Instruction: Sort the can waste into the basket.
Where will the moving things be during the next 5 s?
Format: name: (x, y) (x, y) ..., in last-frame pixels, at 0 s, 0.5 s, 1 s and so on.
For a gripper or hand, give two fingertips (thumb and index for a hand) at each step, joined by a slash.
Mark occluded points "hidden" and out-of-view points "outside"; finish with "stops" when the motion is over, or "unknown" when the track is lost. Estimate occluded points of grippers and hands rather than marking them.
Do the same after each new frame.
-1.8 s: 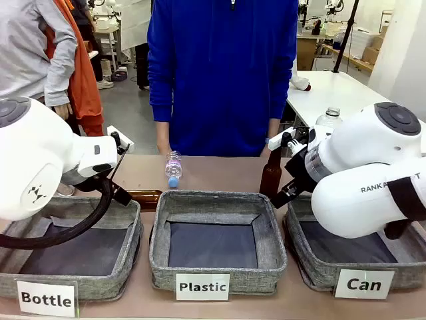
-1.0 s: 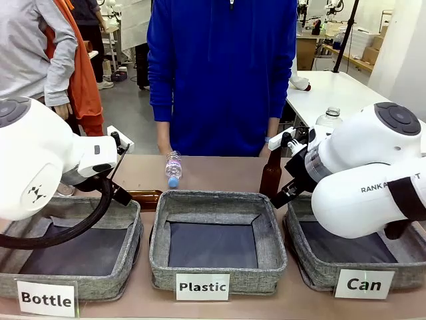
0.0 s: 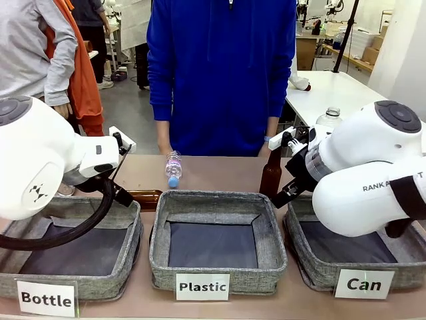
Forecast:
small plastic bottle with blue cap: (174, 169) (174, 169) (174, 169) (174, 169) (174, 169) (174, 169) (192, 151) (202, 156) (216, 212) (241, 257) (242, 255)
hand on the left: (172, 158)/(168, 167) (172, 157)/(168, 167) (173, 157)/(168, 167) (174, 157)/(169, 167) (195, 144)/(192, 154) (190, 161)/(166, 170) (195, 143)/(188, 163) (198, 142)/(194, 173) (198, 152)/(184, 190) (202, 142)/(195, 175) (197, 149)/(194, 164)
hand on the right: (258, 157)/(262, 167) (258, 157)/(262, 167) (258, 157)/(262, 167) (257, 157)/(261, 167) (257, 157)/(261, 167) (256, 157)/(261, 167) (256, 157)/(261, 167) (257, 157)/(262, 166) (261, 157)/(265, 166) (270, 157)/(274, 167) (267, 158)/(271, 167)
robot's left gripper: (130, 205)/(107, 189) (113, 162)/(96, 147) outside outside outside outside outside (44, 134)/(17, 144) (58, 144)/(30, 145) (78, 169)/(52, 171) (86, 181)/(65, 183)
robot's right gripper: (295, 187)/(273, 203) (332, 160)/(306, 170) outside outside outside outside stops

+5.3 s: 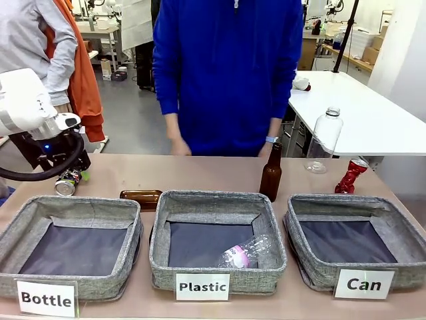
black soda can: (71, 177) (56, 165) (41, 153) (26, 141) (81, 149) (136, 157) (231, 153) (294, 161) (318, 182) (342, 203) (349, 243)
brown glass bottle: (152, 200) (152, 200) (152, 200) (152, 200) (158, 189) (164, 178) (178, 155) (164, 153) (128, 171) (91, 189) (68, 238)
hand on the left: (190, 155)/(186, 165) (189, 151)/(185, 161) (187, 146)/(185, 157) (185, 142)/(185, 153) (177, 150)/(171, 163) (170, 159)/(157, 173) (176, 145)/(168, 161) (168, 141)/(156, 156) (144, 153)/(120, 166) (120, 165)/(83, 177) (93, 210)/(55, 223)
robot's left gripper: (77, 183)/(76, 183) (77, 183)/(73, 183) (72, 159)/(61, 161) (29, 160)/(19, 162) (24, 169)/(16, 171) (85, 175)/(77, 174) (242, 165)/(235, 158) (335, 180)/(328, 170) (348, 217)/(341, 206) (350, 217)/(338, 200) (352, 216)/(335, 192)

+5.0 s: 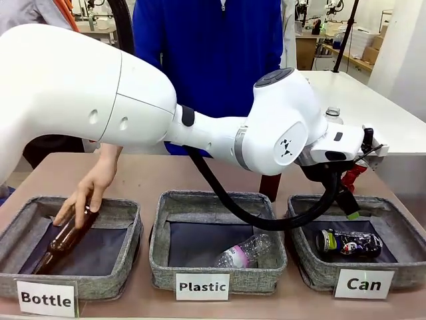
large clear plastic bottle: (324, 141) (324, 141) (324, 141) (324, 141) (324, 141) (324, 141) (324, 141) (324, 141) (288, 130) (248, 123) (230, 170)
brown glass bottle: (68, 238) (91, 257) stops
hand on the left: (93, 210)/(55, 223) (126, 175)/(93, 193) (160, 150)/(155, 159) (163, 155)/(158, 165) (164, 155)/(160, 165) (167, 155)/(162, 166) (180, 156)/(175, 167) (181, 157)/(176, 167) (183, 155)/(178, 165) (179, 154)/(175, 163) (176, 153)/(171, 162)
hand on the right: outside outside (247, 157)/(251, 167) (247, 157)/(251, 167) (249, 157)/(253, 167) (253, 157)/(257, 167) (288, 155)/(314, 147) (313, 135)/(349, 129) (296, 111)/(303, 140) (262, 104)/(236, 129) (245, 164)/(217, 178)
robot's left gripper: (352, 216)/(335, 192) (346, 214)/(326, 191) (311, 214)/(290, 192) (196, 164)/(178, 161) (34, 136)/(37, 159) outside outside outside stops
robot's right gripper: outside outside outside outside (415, 183)/(423, 148) (394, 196)/(392, 153) (389, 199)/(386, 156) (389, 199)/(386, 156) outside/(420, 150) outside outside

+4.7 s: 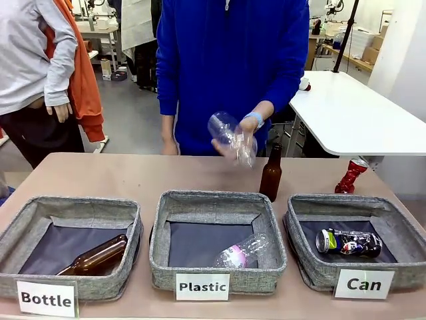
large clear plastic bottle: (232, 139) (228, 191) (215, 239) (220, 235) stops
hand on the left: (178, 153)/(173, 162) (174, 153)/(169, 161) (174, 153)/(169, 162) (173, 154)/(168, 163) (169, 154)/(165, 164) (166, 154)/(161, 164) (165, 154)/(160, 165) (166, 154)/(162, 165) (172, 155)/(167, 165) (179, 155)/(174, 165) (180, 154)/(175, 165)
hand on the right: (248, 137)/(213, 141) (243, 182)/(220, 203) (242, 169)/(241, 201) (226, 145)/(209, 151) (234, 149)/(225, 157) (242, 154)/(242, 163) (248, 156)/(253, 166) (250, 156)/(255, 166) (252, 156)/(259, 161) (260, 139)/(283, 149) (261, 155)/(269, 163)
robot's right gripper: outside outside (416, 183)/(412, 186) (394, 183)/(391, 187) (390, 180)/(385, 185) (381, 177)/(378, 186) (368, 179)/(366, 188) (357, 177)/(354, 184) (352, 178)/(350, 185) (347, 176)/(346, 182) (340, 173)/(339, 177)

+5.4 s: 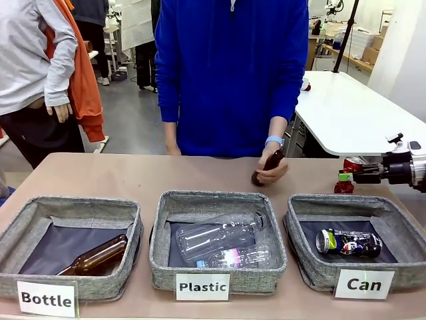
black soda can: (349, 243) (349, 243) (349, 243) (349, 243) (349, 243) (349, 243) (345, 240) (337, 234) stops
crushed red can: (349, 177) (363, 171) (380, 173) (393, 204) (387, 221) (382, 230) (369, 243) (349, 255) stops
brown glass bottle: (268, 168) (247, 147) (231, 137) (209, 142) (125, 183) (75, 223) (71, 242) (76, 242) (79, 245) stops
hand on the left: (180, 154)/(176, 165) (183, 151)/(179, 161) (202, 137)/(198, 152) (213, 130)/(205, 152) (143, 164)/(118, 180) (103, 203)/(66, 214) (121, 200)/(91, 211) (161, 158)/(154, 166) (158, 155)/(153, 164) stops
hand on the right: (261, 167)/(258, 174) (238, 142)/(233, 150) (229, 131)/(223, 142) (234, 136)/(231, 151) (250, 151)/(254, 158) (253, 155)/(257, 164) (249, 156)/(254, 166) stops
robot's left gripper: outside outside outside outside outside outside outside outside outside outside/(8, 165) outside/(4, 162)
robot's right gripper: (340, 175)/(339, 178) (340, 173)/(340, 174) (359, 155)/(359, 155) (366, 217)/(366, 217) (361, 237)/(361, 237) (359, 236)/(363, 242) (363, 226)/(374, 243) (361, 211)/(373, 231) (372, 186)/(384, 178) (396, 171)/(414, 145) (389, 173)/(406, 149)

